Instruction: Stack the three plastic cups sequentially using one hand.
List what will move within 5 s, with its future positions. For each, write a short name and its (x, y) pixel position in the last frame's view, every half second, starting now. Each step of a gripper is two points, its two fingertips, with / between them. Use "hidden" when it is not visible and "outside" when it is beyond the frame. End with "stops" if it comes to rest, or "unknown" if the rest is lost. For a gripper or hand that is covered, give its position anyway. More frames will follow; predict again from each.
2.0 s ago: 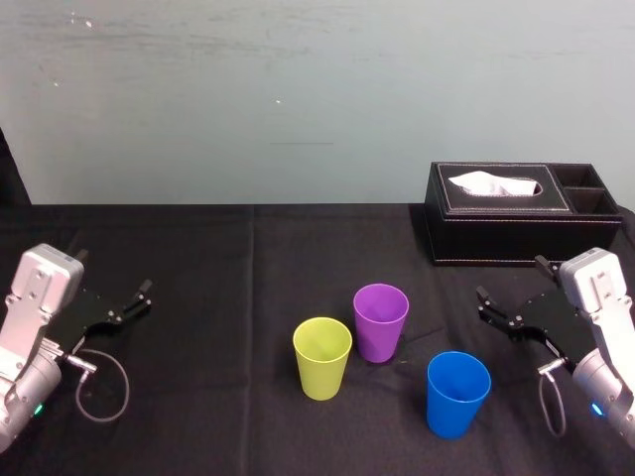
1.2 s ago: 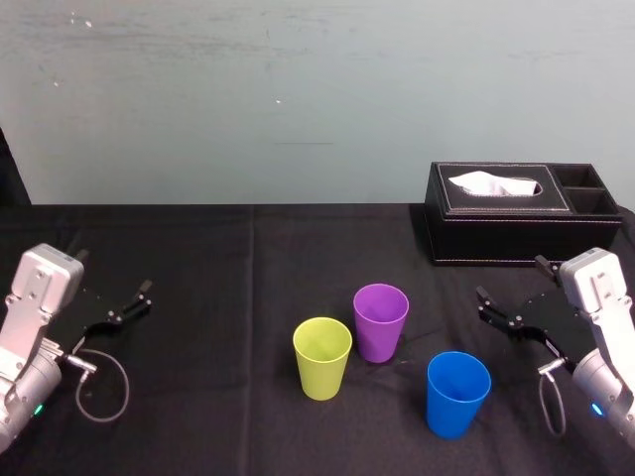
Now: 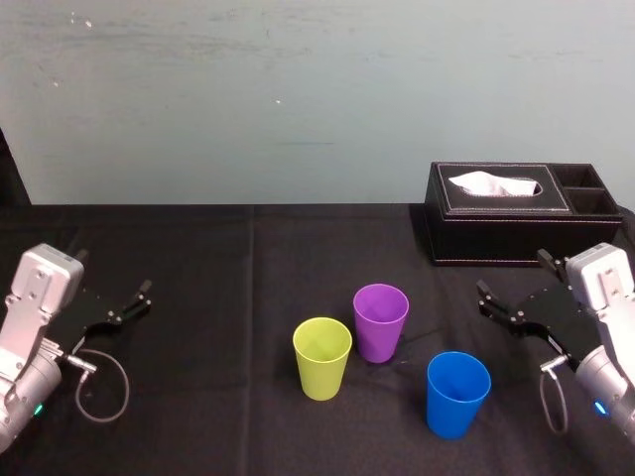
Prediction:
robot's right gripper: (482, 280)/(538, 253) (492, 316)/(549, 286) (515, 381)/(572, 353) (483, 428)/(537, 398) (448, 427)/(500, 394) (431, 422)/(482, 389) (427, 413)/(479, 382) (427, 409)/(479, 380) (425, 401)/(477, 373) (417, 399)/(469, 371) (410, 395)/(462, 368)

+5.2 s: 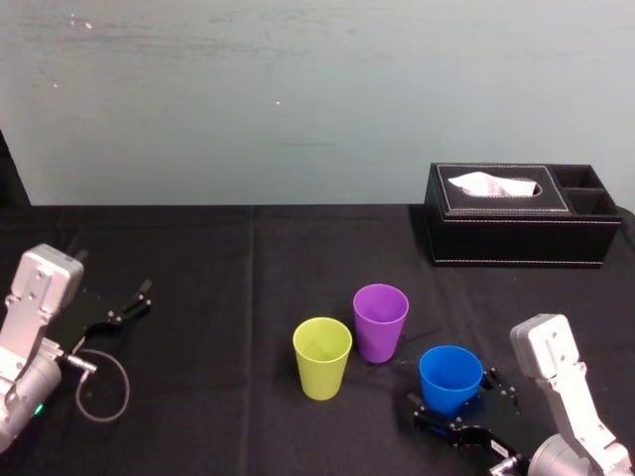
blue plastic cup: (449, 389) (453, 391) (457, 394) (456, 394) (457, 393) (457, 383) (453, 333) (425, 279) (396, 263) (382, 265) (379, 271)
robot's right gripper: (412, 397)/(463, 369) (420, 398)/(472, 371) (426, 402)/(479, 375) (419, 403)/(471, 376) (423, 400)/(467, 378) (425, 395)/(463, 376) (427, 342)/(463, 320) (397, 280)/(432, 259) (369, 268)/(402, 249) (351, 274)/(384, 254) (355, 280)/(387, 261)

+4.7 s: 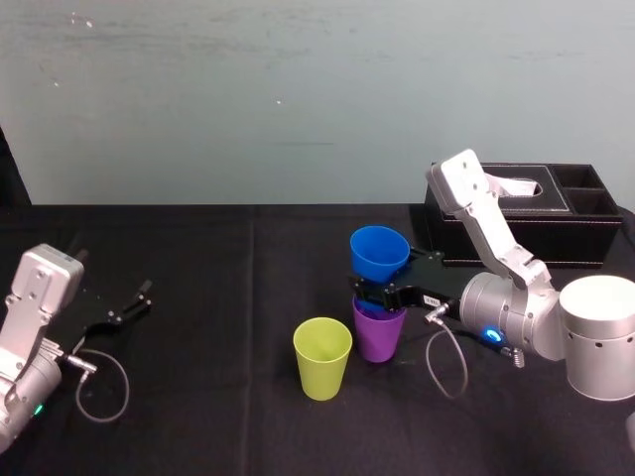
blue plastic cup: (378, 268) (379, 273) (381, 279) (380, 316) stops
robot's right gripper: (352, 276)/(385, 256) (355, 284)/(387, 264) (355, 287)/(388, 267) (349, 290)/(395, 263) (355, 287)/(400, 260) (352, 283)/(400, 253) (341, 361)/(390, 324) (322, 422)/(368, 383) (306, 409)/(354, 373) (309, 395)/(360, 364) (308, 384)/(359, 354)

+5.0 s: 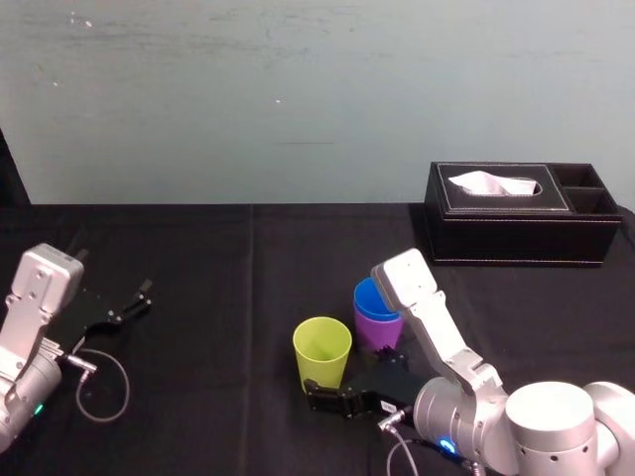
lime green plastic cup: (322, 357) (322, 357) (322, 357) (322, 357) (322, 357) (320, 355) (319, 354) (319, 353) (321, 336) (325, 294) (356, 263)
robot's right gripper: (308, 384)/(359, 354) (300, 379)/(350, 350) (293, 379)/(343, 349) (292, 378)/(342, 349) (289, 374)/(339, 344) (286, 370)/(336, 342) (287, 370)/(336, 343) (293, 366)/(328, 346) (296, 351)/(331, 330) (294, 309)/(329, 284) (329, 274)/(364, 251)

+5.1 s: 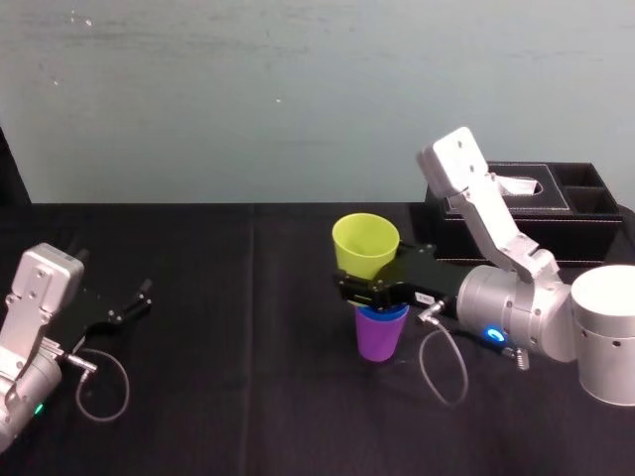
lime green plastic cup: (364, 258) (393, 264) (394, 263) (389, 266) (386, 265) (384, 268) (384, 270) (382, 302) (381, 309) stops
robot's right gripper: (337, 272)/(372, 250) (365, 276)/(401, 256) (367, 274)/(401, 257) (363, 277)/(397, 259) (358, 275)/(392, 257) (357, 279)/(391, 262) (357, 281)/(391, 263) (351, 284)/(399, 260) (356, 265)/(407, 240) (423, 247)/(484, 230) (468, 267)/(533, 257)

